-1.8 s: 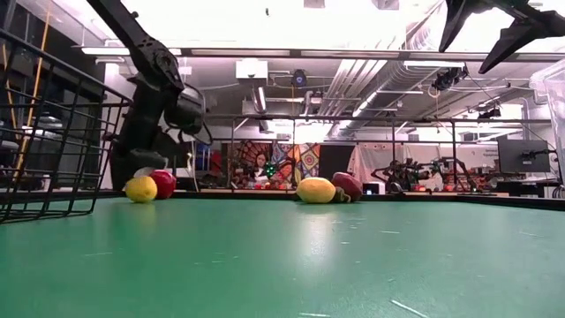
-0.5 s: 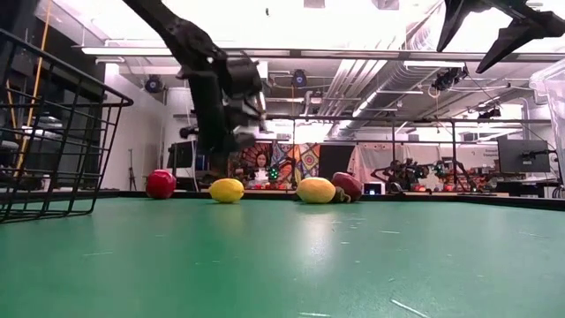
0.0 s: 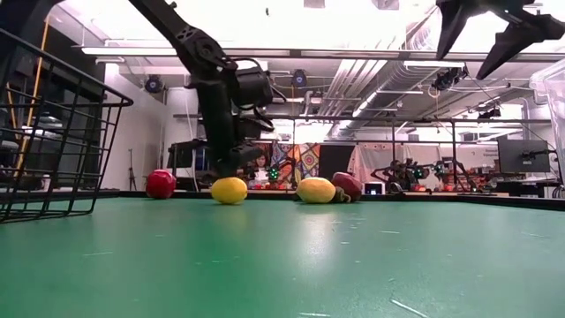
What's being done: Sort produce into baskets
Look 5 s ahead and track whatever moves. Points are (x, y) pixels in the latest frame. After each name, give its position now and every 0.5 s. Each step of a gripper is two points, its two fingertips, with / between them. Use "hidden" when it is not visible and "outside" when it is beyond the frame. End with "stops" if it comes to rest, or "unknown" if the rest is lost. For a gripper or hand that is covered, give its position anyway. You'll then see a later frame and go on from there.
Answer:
yellow lemon: (229, 191) (256, 192) (256, 192) (255, 193) (256, 193) (258, 187) (248, 133) (177, 19) (87, 41) (38, 62) (1, 166)
robot's left gripper: (232, 190)/(232, 190) (228, 194)/(228, 194) (238, 129)/(241, 126) (241, 150)/(247, 141) (282, 157)/(255, 166) (278, 195)/(249, 213) (274, 138)/(271, 140) (178, 40)/(177, 26) (103, 62)/(103, 46) (39, 67)/(25, 47) outside
robot's right gripper: (438, 62)/(478, 79) (444, 57)/(480, 76) (448, 57)/(483, 76) (441, 46)/(480, 71) (437, 43)/(475, 69) (438, 43)/(473, 70) (428, 44)/(462, 69) (417, 48)/(452, 71) (413, 55)/(446, 75) stops

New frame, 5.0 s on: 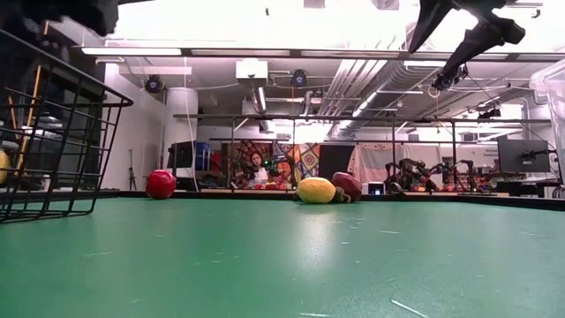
yellow lemon: (1, 166) (12, 189) (12, 189) (12, 189) (12, 189) (12, 189) (12, 189) (12, 189) hidden hidden hidden
yellow-orange mango: (316, 190) (316, 190) (316, 190) (316, 190) (316, 190) (316, 177) (302, 112) (241, 63) (141, 114) (41, 165) hidden
robot's left gripper: outside (238, 108)/(253, 93) (311, 168)/(326, 168) (306, 179)/(322, 178) (299, 200)/(312, 204) (304, 192)/(312, 195) (298, 124)/(305, 122) (214, 55)/(222, 38) outside outside outside
robot's right gripper: (411, 55)/(443, 74) (400, 46)/(431, 67) (397, 44)/(430, 66) (397, 44)/(430, 66) (397, 44)/(430, 67) (398, 45)/(431, 67) (401, 47)/(434, 69) (405, 50)/(434, 69) (379, 23)/(406, 52) (359, 3)/(385, 40) (306, 74)/(333, 101)

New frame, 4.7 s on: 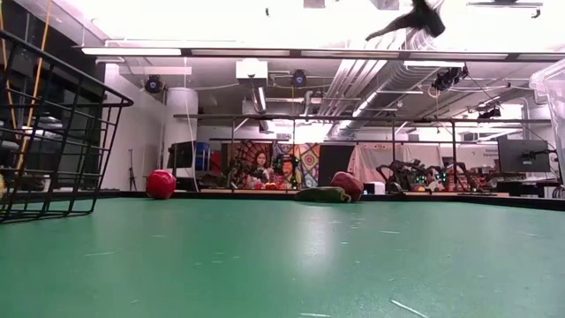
green cucumber: (321, 194) (321, 194) (321, 194) (320, 194) (291, 146) (294, 53) hidden hidden hidden hidden hidden
robot's left gripper: outside (108, 9)/outside (131, 15)/outside (133, 19)/outside (133, 18)/outside (136, 20)/(152, 2) (139, 24)/(152, 7) (144, 25)/(157, 9) (145, 26)/(158, 11) (146, 30)/(156, 17) (149, 32)/(162, 20)
robot's right gripper: (339, 3)/(364, 40) (298, 114)/(322, 136) (298, 169)/(321, 179) (308, 196)/(327, 195) (292, 153)/(296, 155) (295, 57)/(298, 63) outside outside outside outside (352, 103)/(379, 111)

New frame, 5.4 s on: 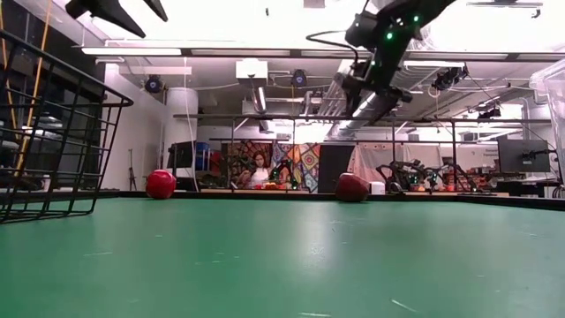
dark red mango: (352, 187) (352, 187) (352, 187) (352, 187) (362, 187) (368, 187) (379, 188) (385, 188) stops
robot's left gripper: (147, 37)/(168, 23) (148, 43)/(170, 31) (152, 47)/(172, 35) (152, 50)/(171, 39) (151, 50)/(171, 40) (152, 50)/(170, 41) (152, 50)/(170, 41) (152, 50)/(170, 41) (152, 49)/(170, 41) (153, 50)/(170, 41) (152, 55)/(168, 48)
robot's right gripper: (348, 120)/(371, 124) (331, 139)/(354, 145) (334, 159)/(358, 162) (332, 170)/(358, 174) (340, 192)/(368, 194) (343, 197)/(369, 197) (356, 200)/(372, 199) (360, 198)/(360, 198) (339, 156)/(339, 156) (382, 150)/(392, 153) (375, 148)/(412, 158)

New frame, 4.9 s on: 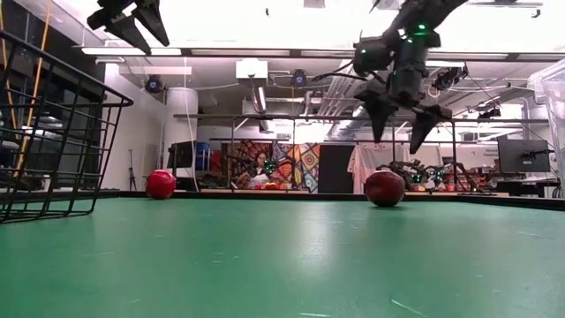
dark red mango: (385, 188) (385, 188) (382, 188) (366, 172) (340, 100) (322, 50) (243, 27) (164, 5) (92, 0) (66, 16) (53, 50)
robot's left gripper: (153, 55)/(169, 47) (153, 58)/(167, 50) (153, 58)/(167, 51) (153, 57)/(166, 51) (155, 57)/(169, 49) (171, 47)/(188, 28) outside outside outside outside outside
robot's right gripper: (380, 145)/(413, 153) (371, 168)/(410, 182) (365, 186)/(403, 200) (357, 175)/(382, 185) (330, 91)/(348, 102) (309, 34)/(318, 56) outside/(217, 22) outside/(170, 20) outside outside/(95, 30) outside/(101, 40)

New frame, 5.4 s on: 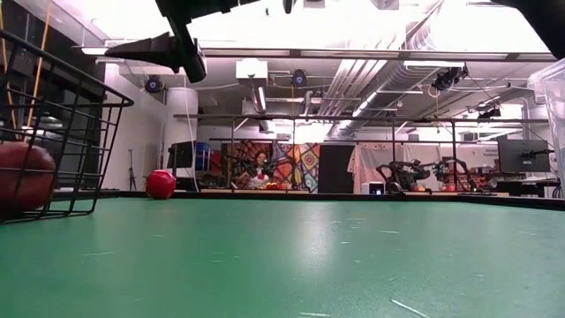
robot's left gripper: outside outside (203, 77)/(218, 68) (159, 140)/(178, 142) (166, 143)/(183, 143) (154, 149)/(176, 152) (150, 162)/(173, 171) (154, 164)/(180, 174) (150, 167)/(176, 181) stops
robot's right gripper: outside/(111, 52) (287, 76)/(320, 81) (373, 96)/(401, 98) (364, 112)/(379, 148) (360, 124)/(379, 154) (358, 126)/(378, 155) stops

